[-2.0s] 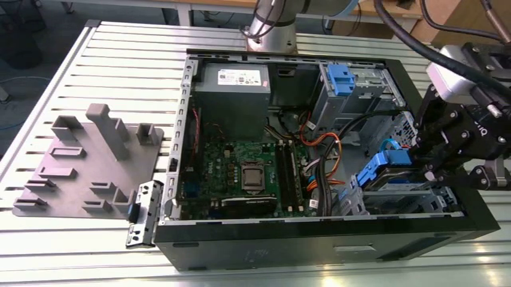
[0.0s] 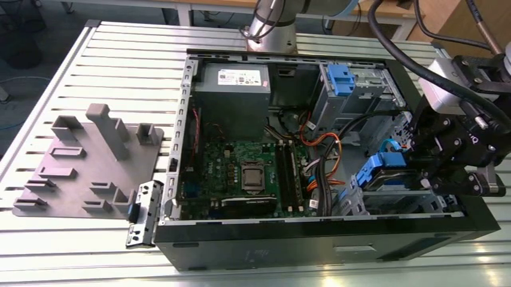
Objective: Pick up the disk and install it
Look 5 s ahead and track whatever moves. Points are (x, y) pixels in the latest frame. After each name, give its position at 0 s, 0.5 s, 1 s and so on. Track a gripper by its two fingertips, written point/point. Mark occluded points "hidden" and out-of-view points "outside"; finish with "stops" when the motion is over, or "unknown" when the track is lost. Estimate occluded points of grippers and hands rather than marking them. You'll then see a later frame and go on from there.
black robot gripper: (400, 159)/(403, 170) (397, 158)/(403, 176) (395, 157)/(403, 183) (392, 156)/(403, 190) (391, 156)/(402, 189) (390, 155)/(401, 188) (388, 155)/(399, 188) (389, 154)/(400, 187) (390, 153)/(401, 186) (392, 153)/(402, 184) (393, 151)/(404, 183)

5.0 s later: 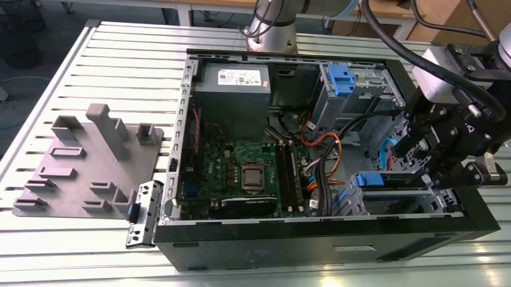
black robot gripper: (393, 151)/(404, 183) (393, 149)/(405, 180) (394, 147)/(405, 178) (394, 146)/(405, 177) (394, 145)/(406, 176) (395, 148)/(404, 174) (395, 152)/(402, 171) (396, 155)/(400, 169) stops

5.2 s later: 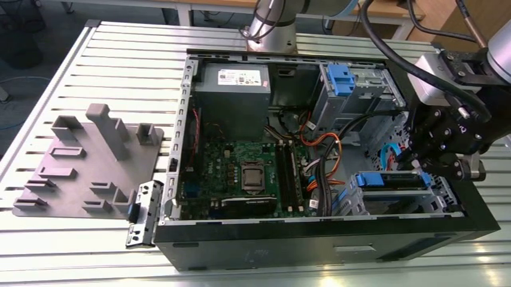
black robot gripper: (395, 159)/(398, 167) (394, 160)/(397, 168) (393, 162)/(396, 170) (392, 163)/(395, 171) (392, 165)/(394, 173) (391, 166)/(394, 174) stops

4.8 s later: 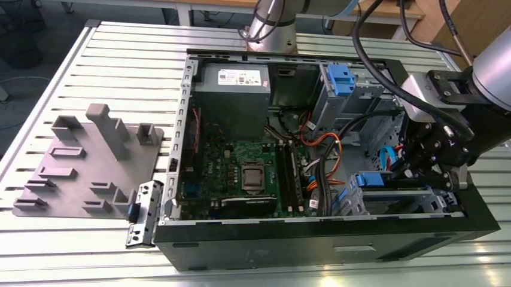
black robot gripper: (390, 169)/(391, 177) (389, 169)/(391, 177) (389, 169)/(391, 177) (388, 167)/(392, 179) (390, 165)/(393, 178) (394, 162)/(397, 176) (397, 160)/(400, 174) (400, 159)/(403, 174) stops

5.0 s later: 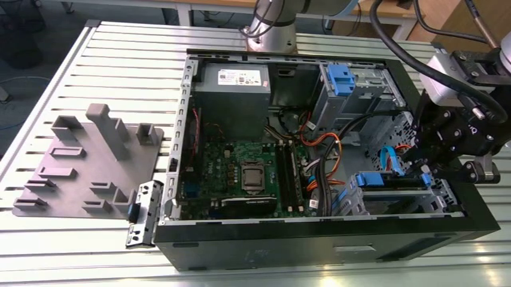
black robot gripper: (402, 159)/(405, 173) (401, 156)/(404, 171) (399, 150)/(403, 165) (401, 145)/(404, 159) (405, 145)/(408, 159) (409, 145)/(413, 157) (411, 145)/(415, 156) (412, 146)/(416, 157) (414, 146)/(417, 157) stops

